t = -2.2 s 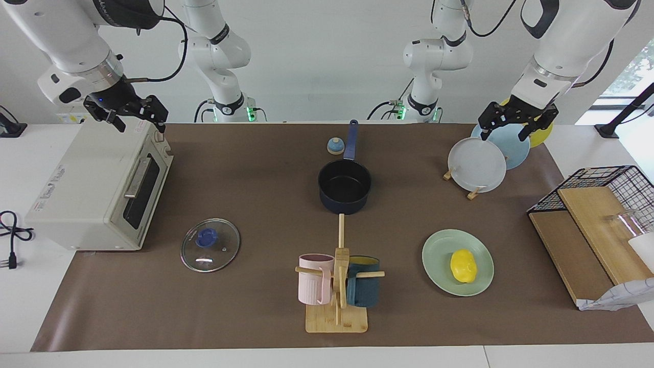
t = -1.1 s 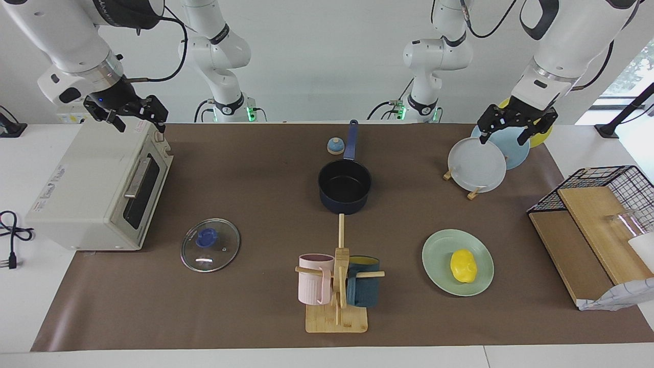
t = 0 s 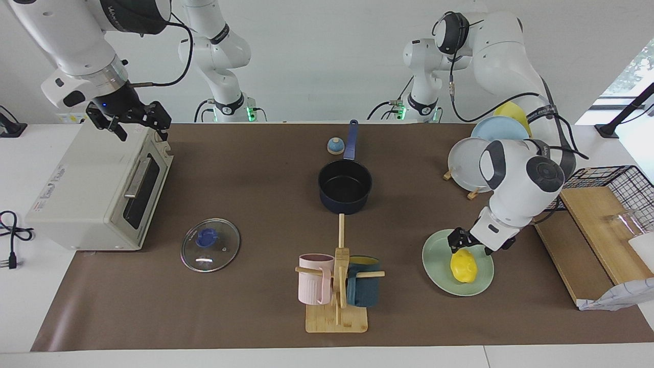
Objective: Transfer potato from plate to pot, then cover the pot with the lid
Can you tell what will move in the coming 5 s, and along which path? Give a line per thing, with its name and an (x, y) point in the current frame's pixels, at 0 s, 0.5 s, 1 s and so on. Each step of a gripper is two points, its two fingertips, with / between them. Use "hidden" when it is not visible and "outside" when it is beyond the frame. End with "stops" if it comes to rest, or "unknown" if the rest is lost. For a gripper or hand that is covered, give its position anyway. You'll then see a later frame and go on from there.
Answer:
yellow potato: (464, 266) (464, 266) (464, 266) (464, 266) (465, 267) (472, 252) (436, 192) (384, 156) (354, 164) (348, 172) (345, 175)
robot's left gripper: (456, 250)/(487, 251) (456, 261)/(487, 262) (453, 267)/(484, 268) (451, 268)/(481, 269) (455, 270)/(477, 270) (460, 261)/(482, 261) (430, 188)/(452, 185) (368, 154)/(388, 151) (343, 171)/(361, 167) (336, 176)/(353, 173) (334, 179)/(351, 175)
robot's right gripper: (126, 138)/(163, 138) (152, 185)/(188, 183) (186, 226)/(218, 222) (188, 240)/(219, 235) (190, 247)/(221, 242) (192, 249)/(223, 241) stops

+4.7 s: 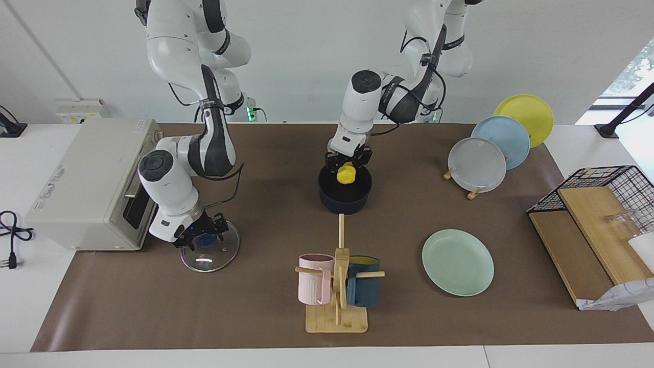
glass lid with blue knob: (211, 244) (210, 243) (209, 242) (209, 239) (208, 236) (208, 236) (209, 236) (209, 235) (209, 234) (208, 229) (238, 216)
robot's left gripper: (334, 177)/(352, 173) (333, 181)/(350, 178) (332, 185)/(350, 182) (330, 187)/(350, 183) (329, 187)/(354, 182) (354, 171)/(382, 165) (405, 160)/(436, 156) (439, 148)/(474, 149) (450, 142)/(485, 142) (460, 135)/(495, 134) (459, 133)/(494, 133)
robot's right gripper: (194, 248)/(220, 239) (198, 248)/(218, 241) (198, 248)/(217, 241) (201, 247)/(216, 241) (203, 245)/(217, 240) (196, 243)/(225, 232) (195, 237)/(223, 227) (199, 236)/(219, 229) (200, 235)/(219, 227) (202, 228)/(220, 221) (230, 215)/(250, 209)

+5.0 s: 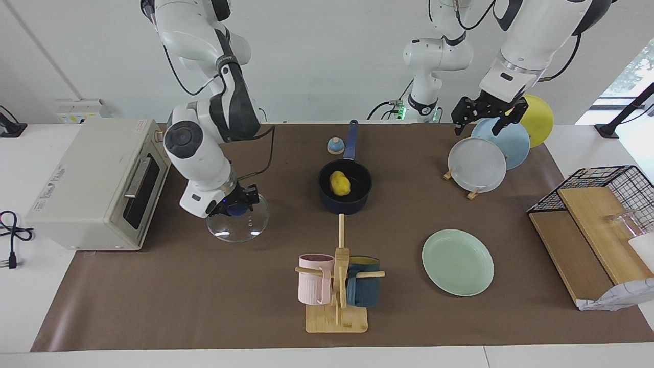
glass lid with blue knob: (238, 216) (300, 196) (343, 178) (349, 176) (347, 177) stops
robot's left gripper: (459, 133)/(494, 133) (462, 132)/(497, 132) (471, 133)/(506, 133) (473, 135)/(507, 135) (471, 135)/(505, 135) (469, 135)/(504, 135) (462, 134)/(497, 135) stops
robot's right gripper: (230, 215)/(250, 209) (293, 193)/(313, 191) (337, 174)/(357, 172) (344, 174)/(363, 172) (341, 176)/(359, 175) (340, 176)/(358, 175) (340, 177)/(359, 176) (340, 177)/(358, 176) (339, 177)/(358, 177) (337, 177)/(361, 176) (320, 178)/(350, 177)

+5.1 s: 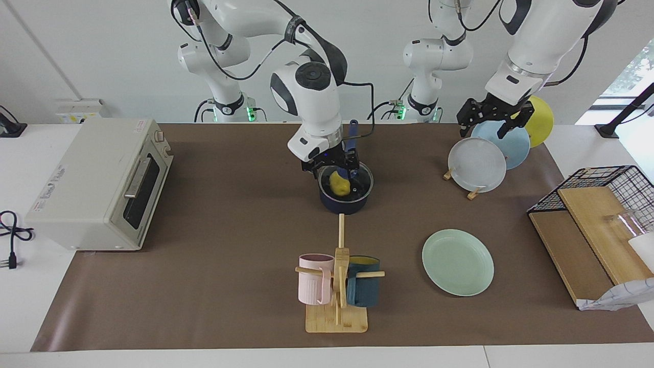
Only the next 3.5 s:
robot's right gripper: (316, 178)/(347, 177) (255, 168)/(289, 167) (188, 136)/(225, 135) (165, 143)/(203, 139) (151, 140)/(189, 137) (141, 140)/(179, 138) stops

